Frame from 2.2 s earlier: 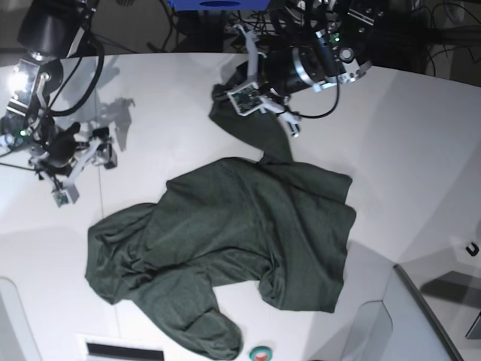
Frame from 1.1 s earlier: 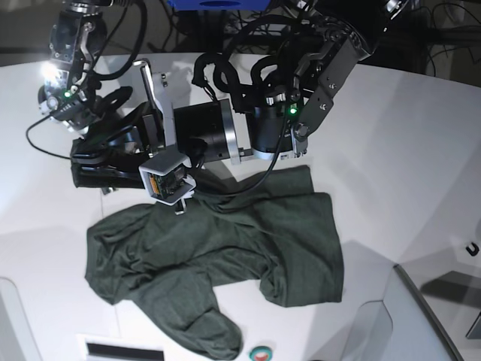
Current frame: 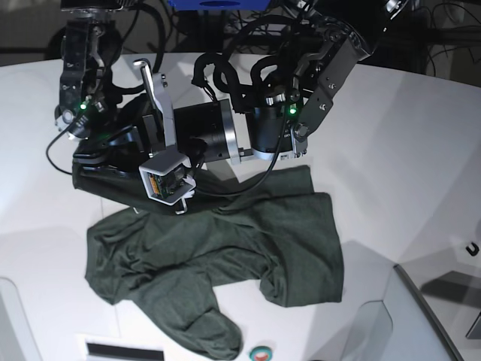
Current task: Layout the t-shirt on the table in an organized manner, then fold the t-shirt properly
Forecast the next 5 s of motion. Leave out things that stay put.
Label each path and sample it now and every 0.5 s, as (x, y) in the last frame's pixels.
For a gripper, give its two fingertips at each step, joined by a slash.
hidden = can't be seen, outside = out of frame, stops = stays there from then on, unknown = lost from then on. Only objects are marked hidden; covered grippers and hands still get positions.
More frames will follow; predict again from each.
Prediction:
dark green long-sleeved t-shirt: (213, 239) (211, 235) (209, 231) (208, 229) (207, 222) (207, 206) (210, 192) (211, 188) (209, 186) stops
robot's left gripper: (83, 156)/(82, 153) (204, 198)/(167, 148) (260, 176)/(228, 149) (259, 175)/(259, 175) (288, 153)/(288, 153) (328, 136)/(328, 136) (341, 101)/(341, 101) (334, 92)/(334, 92) (333, 88)/(333, 88) stops
robot's right gripper: (197, 187)/(195, 188) (150, 160)/(148, 161) (150, 154)/(148, 155) (150, 147)/(148, 148) (108, 147)/(106, 148) (17, 147)/(16, 147) outside (25, 110)/(14, 108) (25, 153)/outside outside (37, 69)/(12, 88)

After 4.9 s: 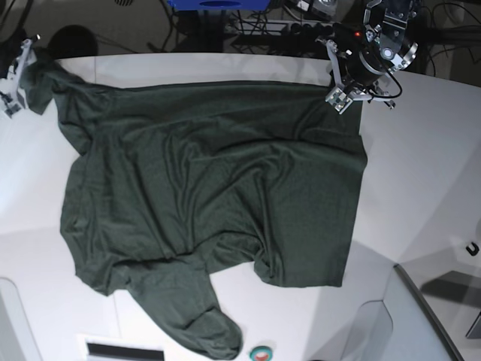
dark green long-sleeved t-shirt: (207, 184) (208, 184) (208, 184) (210, 183) (212, 184) (210, 184) (205, 180) (203, 179) (202, 180) stops
robot's left gripper: (333, 88)/(333, 88) (333, 90)/(333, 89) (334, 89)/(334, 89) (346, 84)/(346, 84) (350, 85)/(350, 85) (349, 82)/(348, 82) (347, 78)/(347, 78) stops
robot's right gripper: (34, 64)/(9, 80) (32, 98)/(13, 123) (42, 125)/(21, 149) (78, 142)/(58, 153) (100, 125)/(80, 134) (51, 126)/(49, 127) (66, 111)/(45, 118) (73, 150)/(72, 151) (69, 144)/(66, 144) (43, 163)/(12, 157) (40, 150)/(22, 136)

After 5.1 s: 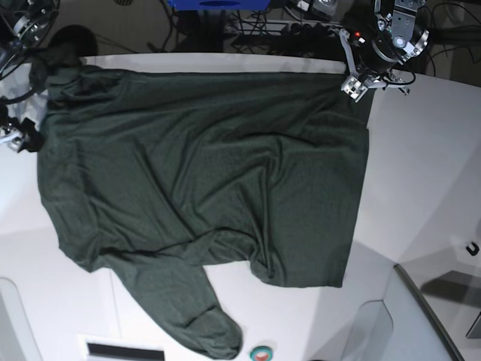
dark green long-sleeved t-shirt: (198, 178) (199, 178) (200, 178) (202, 176) (204, 174) (204, 174) (201, 174) (196, 174) (187, 211) (180, 282) (196, 263)
robot's left gripper: (348, 76)/(348, 76) (348, 76)/(348, 76) (347, 76)/(347, 76) (361, 77)/(338, 56) (405, 93)/(374, 83) (388, 86)/(362, 81) (358, 96)/(335, 92) (353, 90)/(352, 90) (359, 170)/(358, 170) outside (372, 205)/(372, 205)
robot's right gripper: (41, 149)/(23, 136) (62, 154)/(46, 145) (66, 145)/(65, 145) (66, 145)/(65, 144) (66, 143)/(65, 143) (66, 143)/(65, 142) (62, 141)/(62, 141) (50, 113)/(49, 112) (60, 199)/(59, 199) (7, 351)/(6, 351) (43, 226)/(42, 226)

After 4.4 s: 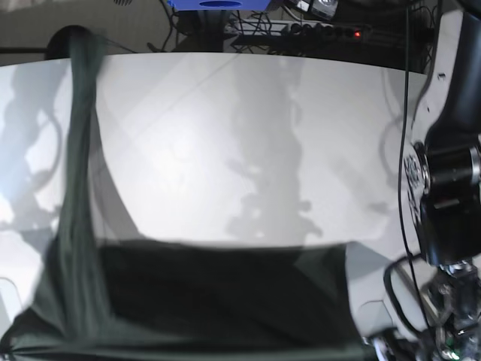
dark green long-sleeved t-shirt: (177, 286) (193, 267) (208, 248) (218, 237) (220, 238) (221, 239) (222, 236) (224, 228) (226, 215) (228, 207) (233, 207)
robot's left gripper: (381, 357)/(380, 357) (372, 233)/(371, 232) (373, 153)/(372, 152) (380, 184)/(379, 184) (378, 180)/(377, 179) (377, 174)/(376, 173) (377, 173)/(376, 172) (379, 156)/(378, 155) (378, 131)/(377, 130) (368, 113)/(367, 112) (368, 113)/(367, 112)
robot's right gripper: outside (37, 255)/(36, 256) (67, 196)/(66, 196) (77, 275)/(74, 276) (97, 179)/(75, 187) (131, 172)/(110, 178) (126, 144)/(124, 145) (89, 91)/(87, 92) (54, 67)/(52, 68) (33, 65)/(31, 66) (111, 106)/(109, 107)

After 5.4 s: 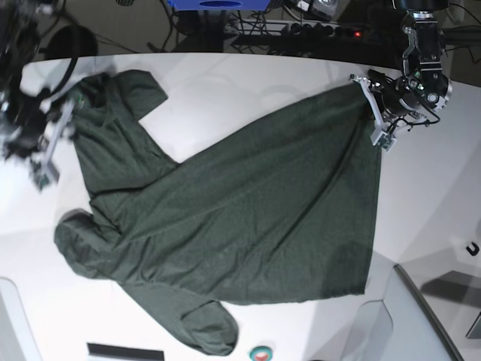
dark green long-sleeved t-shirt: (232, 206) (232, 206) (227, 200) (222, 195) (215, 189) (211, 186) stops
robot's left gripper: (369, 113)/(368, 113) (369, 120)/(368, 119) (369, 118)/(368, 118) (370, 125)/(369, 125) (360, 116)/(359, 116) (357, 114)/(356, 113) (360, 115)/(359, 114) (361, 117)/(360, 116) (396, 123)/(379, 116) (419, 156)/(407, 152) (354, 179)/(354, 179)
robot's right gripper: (84, 141)/(63, 151) (110, 178)/(109, 178) (95, 166)/(94, 166) (50, 112)/(50, 112) (44, 138)/(44, 138) (69, 193)/(69, 193) (67, 185)/(67, 185) (64, 188)/(63, 188) (65, 187)/(64, 187) (54, 187)/(54, 187) (61, 176)/(60, 176)

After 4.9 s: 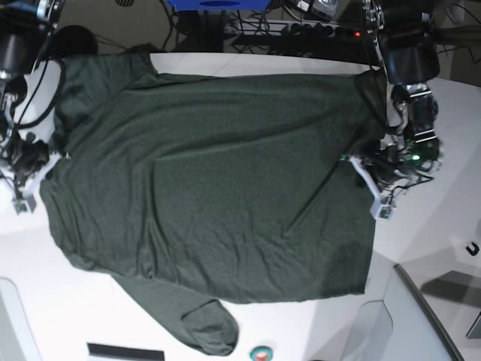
dark green long-sleeved t-shirt: (212, 183) (212, 184) (211, 184) (211, 184) (211, 184) (209, 183) (210, 183) (216, 185) (222, 188) stops
robot's left gripper: (361, 182)/(361, 182) (361, 192)/(361, 192) (400, 201)/(400, 201) (433, 140)/(430, 140) (434, 133)/(430, 132) stops
robot's right gripper: (56, 180)/(56, 181) (62, 160)/(61, 160) (58, 118)/(40, 122) (72, 89)/(54, 92) (77, 86)/(71, 87) (57, 106)/(56, 106) (99, 171)/(98, 172) (157, 177)/(133, 191) (127, 68)/(103, 83) (120, 79)/(120, 79) (103, 131)/(102, 132)

